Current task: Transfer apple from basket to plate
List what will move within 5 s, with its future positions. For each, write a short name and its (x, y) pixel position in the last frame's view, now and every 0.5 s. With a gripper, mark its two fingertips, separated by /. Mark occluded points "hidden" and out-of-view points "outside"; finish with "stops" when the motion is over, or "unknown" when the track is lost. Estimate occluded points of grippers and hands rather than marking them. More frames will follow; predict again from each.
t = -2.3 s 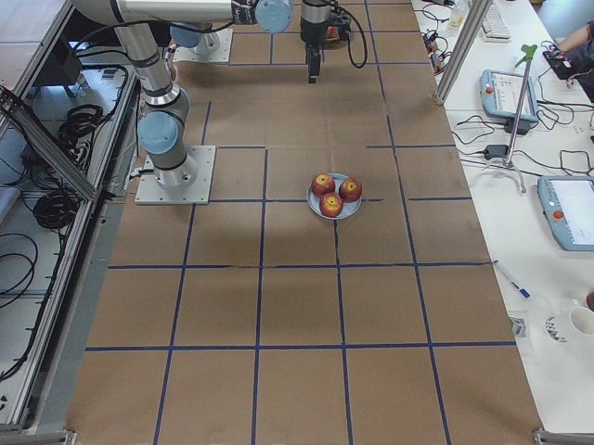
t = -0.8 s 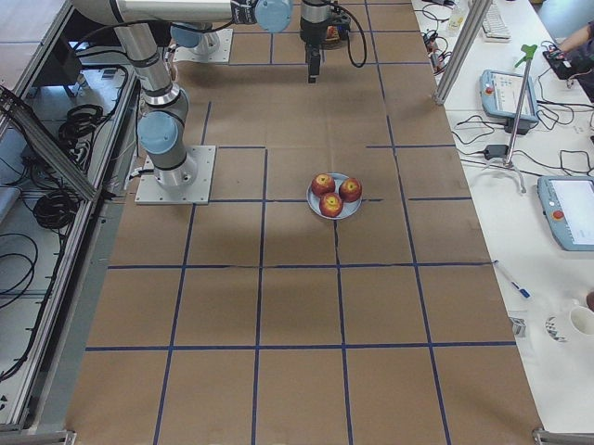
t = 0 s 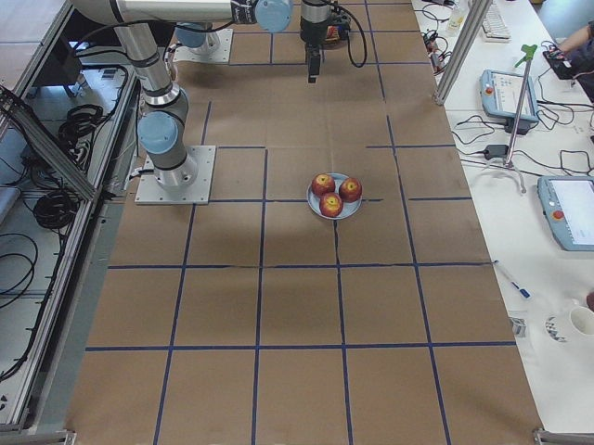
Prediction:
yellow-red apple: hidden hidden hidden hidden hidden hidden hidden hidden hidden (332, 34) (334, 55)
robot's left gripper: outside/(324, 5) (340, 2)/(338, 13) (346, 7)/(340, 16) (342, 16)/(337, 25) (334, 20)/(329, 29) (332, 23)/(327, 32) (332, 27)/(327, 35) (332, 31)/(327, 37) (337, 26)/(334, 31) (342, 26)/(339, 32) (340, 60)/(338, 66)

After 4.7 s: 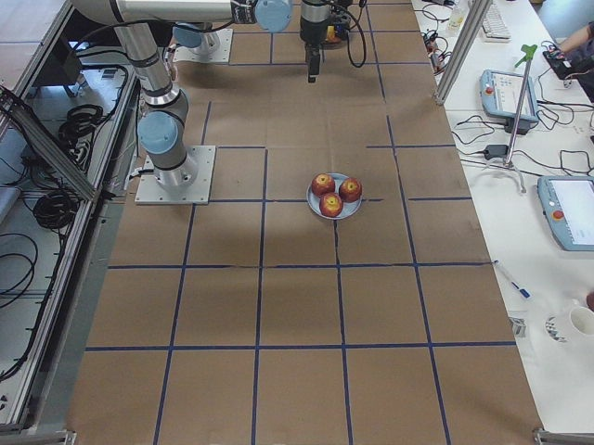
yellow-red apple: (332, 34) (335, 66) (336, 88) (335, 92) stops
robot's left gripper: (340, 36)/(338, 42) (342, 72)/(340, 79) (343, 87)/(341, 94) (341, 91)/(339, 98) (341, 92)/(338, 101) (342, 87)/(339, 99) (346, 61)/(342, 73) (343, 15)/(338, 26) outside/(326, 2) outside/(324, 6) (332, 6)/(325, 17)
robot's right gripper: (309, 64)/(311, 82) (309, 64)/(311, 82) (309, 64)/(311, 82) (309, 64)/(311, 82) (309, 64)/(311, 82) (309, 64)/(311, 82) (309, 64)/(311, 82) (312, 66)/(314, 84) (325, 58)/(326, 75) (336, 55)/(336, 71) (339, 58)/(339, 74)

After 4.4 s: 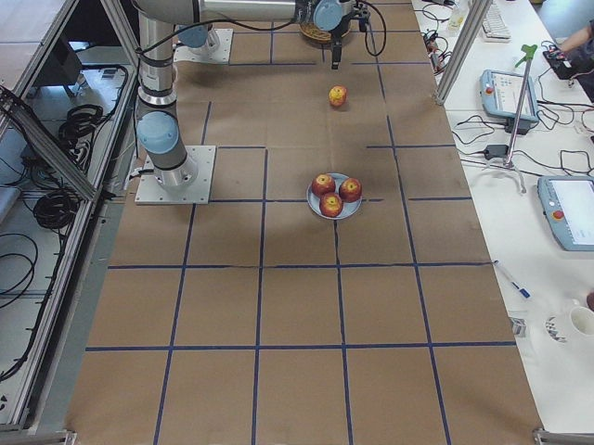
robot's left gripper: outside/(324, 5) (331, 4)/(324, 16) (333, 4)/(327, 16) outside/(327, 10) outside/(333, 8) outside/(334, 9) outside/(333, 11) outside/(333, 9) stops
robot's right gripper: (334, 54)/(335, 70) (339, 58)/(339, 73) (339, 58)/(339, 74) (339, 59)/(339, 74) (339, 59)/(339, 74) (339, 59)/(339, 74) (344, 70)/(344, 85) (339, 65)/(341, 80) (335, 70)/(335, 86) (335, 76)/(336, 91) (339, 84)/(339, 99)

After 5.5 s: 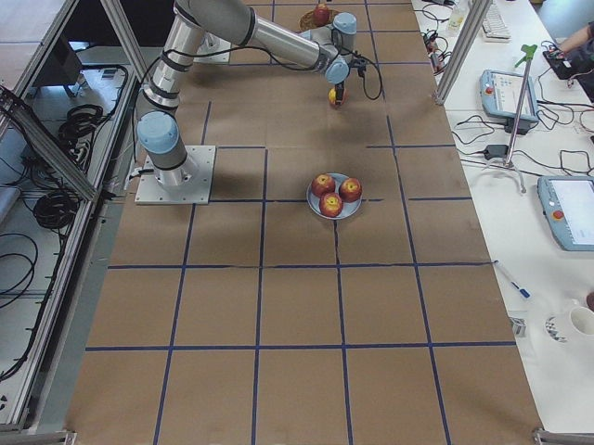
yellow-red apple: (337, 96) (339, 98) (342, 100) (342, 111) (336, 149) (334, 168) (335, 174) (336, 181) stops
robot's right gripper: (337, 91)/(338, 105) (339, 93)/(339, 103) (344, 83)/(345, 92) (341, 109)/(344, 119) (334, 146)/(339, 157) (328, 173)/(333, 186) (327, 174)/(331, 188) (334, 178)/(339, 192) (334, 167)/(342, 188) (329, 135)/(337, 156) (310, 93)/(316, 113)

